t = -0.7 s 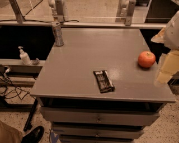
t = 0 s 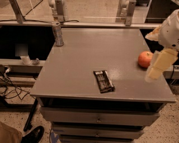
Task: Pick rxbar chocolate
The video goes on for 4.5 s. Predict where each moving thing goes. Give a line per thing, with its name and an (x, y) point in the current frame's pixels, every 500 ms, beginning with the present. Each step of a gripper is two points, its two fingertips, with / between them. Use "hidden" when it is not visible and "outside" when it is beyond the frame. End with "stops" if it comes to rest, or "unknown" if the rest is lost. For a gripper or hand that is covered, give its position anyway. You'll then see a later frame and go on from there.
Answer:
black chocolate rxbar: (104, 82) (104, 82) (104, 82) (104, 82) (104, 80) (103, 79) (102, 74) (102, 74) (102, 68) (101, 58)
robot gripper: (149, 80)/(146, 37) (129, 83)/(130, 43) (109, 87)/(115, 49) (106, 92)/(113, 58) (104, 92)/(110, 64) (103, 88)/(108, 68) (102, 82)/(105, 73) (105, 80)/(106, 75) (106, 73)/(106, 70) (106, 62)/(105, 60)

